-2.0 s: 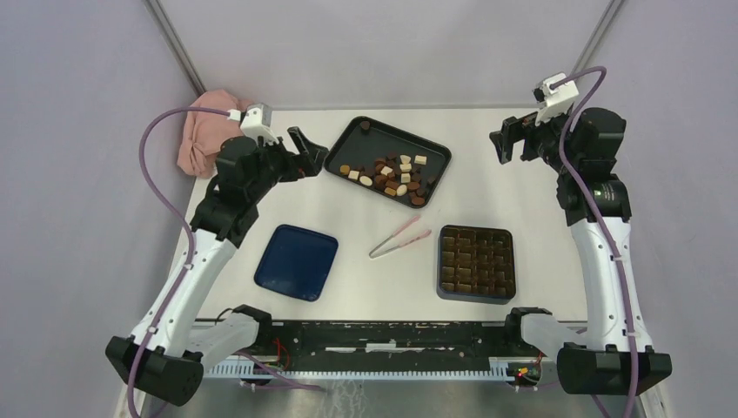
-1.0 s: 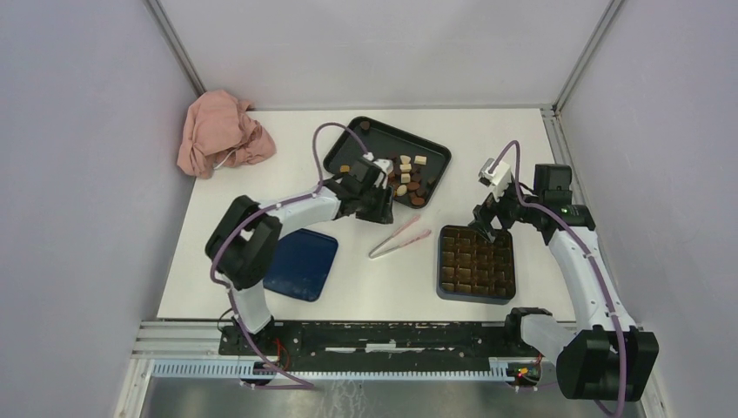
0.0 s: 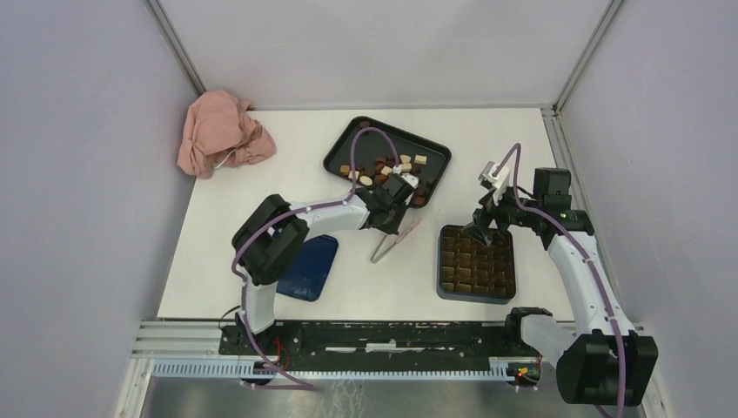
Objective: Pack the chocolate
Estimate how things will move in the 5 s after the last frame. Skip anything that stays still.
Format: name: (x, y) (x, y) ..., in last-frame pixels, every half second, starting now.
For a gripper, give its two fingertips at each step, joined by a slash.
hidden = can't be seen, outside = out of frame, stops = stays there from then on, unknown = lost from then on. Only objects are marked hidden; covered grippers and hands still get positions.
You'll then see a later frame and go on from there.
pink-tipped metal tongs: (395, 238) (375, 178) (401, 178) (415, 180) (421, 186) (418, 188) (422, 182) (425, 173) (423, 172) (417, 172) (413, 169)
robot's left gripper: (391, 227)/(391, 227) (368, 170)/(368, 170) (398, 170)/(398, 170) (416, 172)/(416, 172) (423, 178)/(423, 178) (420, 178)/(420, 178) (418, 175)/(419, 174) (385, 175)/(384, 175) (412, 175)/(406, 179) (423, 172)/(418, 177) (424, 170)/(421, 174)
robot's right gripper: (462, 228)/(478, 202) (427, 200)/(446, 179) (419, 185)/(432, 166) (417, 180)/(427, 166) (414, 178)/(417, 174) (411, 182)/(411, 182) (413, 177)/(413, 177) (426, 155)/(426, 155) (419, 157)/(419, 157) (409, 157)/(409, 157) (409, 152)/(409, 152)

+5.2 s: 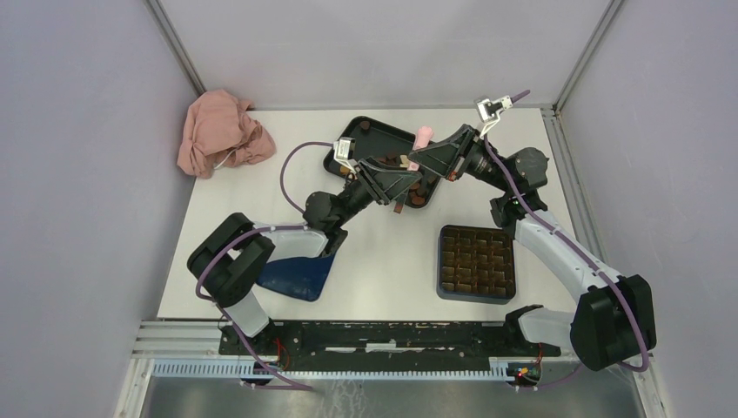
pink-tipped metal tongs: (412, 169) (412, 169) (412, 168) (400, 161) (382, 152) (367, 154) (361, 168) (358, 172) (360, 174) (366, 175) (369, 177)
robot's left gripper: (423, 169)/(421, 172) (423, 169)/(421, 172) (423, 168)/(421, 170) (422, 169)/(421, 170) (393, 159)/(393, 158) (372, 157)/(380, 153) (354, 177)/(365, 176) (350, 176)/(362, 177) (355, 178)/(366, 180) (359, 181)/(370, 183) (360, 183)/(371, 185)
robot's right gripper: (409, 152)/(409, 152) (409, 152)/(409, 152) (408, 153)/(408, 153) (408, 155)/(409, 151) (426, 160)/(431, 146) (458, 172)/(468, 158) (458, 208)/(468, 196) (452, 210)/(461, 198) (452, 216)/(460, 202) stops

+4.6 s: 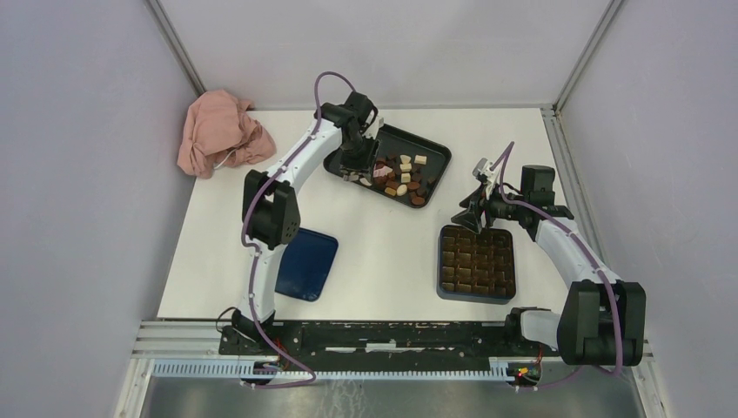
pink-tipped metal tongs: (368, 176) (369, 178) (368, 180) (367, 179) (365, 185) (390, 214) (415, 235) (422, 237) (427, 239) (427, 240) (427, 233)
brown chocolate piece: (382, 179) (382, 179) (382, 179) (382, 179) (384, 180) (418, 206) (445, 228) (449, 232) (452, 234) stops
robot's left gripper: (359, 179)/(371, 182) (359, 184)/(370, 186) (360, 186)/(370, 188) (361, 186)/(369, 188) (357, 186)/(365, 188) (389, 221)/(396, 224) (417, 242)/(424, 246) (423, 244)/(430, 248) stops
robot's right gripper: (452, 218)/(459, 204) (452, 219)/(459, 205) (452, 220)/(459, 206) (452, 221)/(459, 207) (452, 221)/(459, 207) (466, 214)/(477, 200) (479, 205)/(494, 193) stops

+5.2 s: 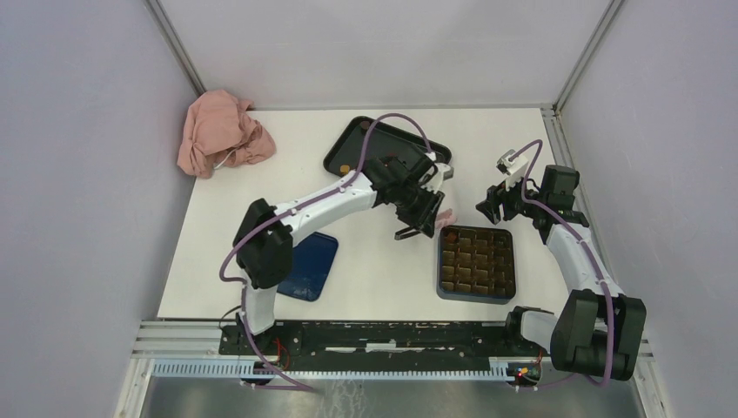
pink-tipped metal tongs: (427, 225) (405, 211) (382, 197) (365, 185) (366, 181) (368, 178) (370, 179) (370, 176) (372, 177) (380, 189) (417, 227)
dark brown chocolate piece: hidden hidden hidden (393, 176) (393, 176) (393, 176) (393, 176) (394, 173) (398, 171) (411, 177) (450, 221)
robot's left gripper: (423, 230)/(431, 234) (371, 186)/(380, 188) (359, 185)/(367, 189) (360, 185)/(366, 192) (363, 175)/(368, 183) (365, 177)/(370, 186) (366, 178)/(371, 185) (367, 179)/(371, 185) (367, 172)/(371, 178) (377, 192)/(383, 197) (419, 230)/(424, 235)

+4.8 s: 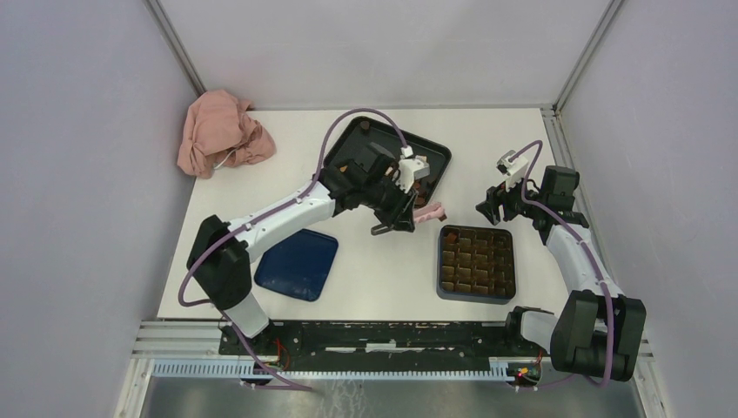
pink-tipped metal tongs: (409, 221) (432, 240) (439, 241) (445, 241) (445, 241) (446, 241) (404, 206) (365, 175) (355, 171) (354, 174) (356, 179)
dark brown chocolate piece: (443, 215) (463, 234) (466, 236) stops
robot's left gripper: (408, 223)/(413, 228) (431, 242)/(436, 247) (440, 243)/(445, 248) (442, 244)/(448, 249) (442, 243)/(449, 249) (443, 243)/(449, 249) (422, 211)/(429, 215) (354, 180)/(362, 182) (350, 176)/(358, 178) (349, 180)/(359, 182) (351, 183)/(361, 185)
robot's right gripper: (477, 206)/(493, 193) (484, 202)/(508, 191) stops

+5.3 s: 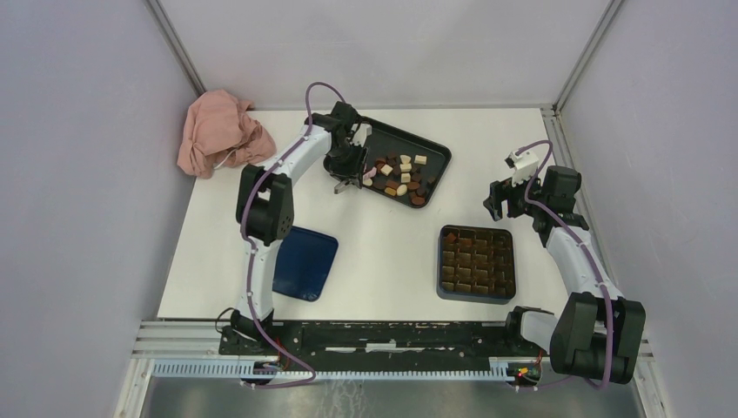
pink-tipped metal tongs: (356, 180) (356, 182) (356, 181) (356, 182) (357, 183) (357, 185) (357, 187) (358, 184) (364, 184) (386, 193) (423, 200)
robot's left gripper: (350, 185)/(361, 187) (350, 187)/(361, 189) (350, 183)/(361, 185) (349, 187)/(360, 189) (351, 187)/(362, 189) (349, 191)/(360, 193) (349, 192)/(361, 194) (351, 191)/(360, 192) (357, 183)/(365, 184) (387, 201)/(393, 204) (428, 199)/(435, 205)
robot's right gripper: (485, 202)/(508, 191) (485, 202)/(508, 191) (485, 202)/(508, 191) (484, 202)/(508, 191) (484, 202)/(508, 191) (484, 202)/(507, 191) (484, 202)/(508, 191) (484, 202)/(507, 191) (482, 202)/(505, 191) (461, 209)/(475, 191) (429, 184)/(443, 174)

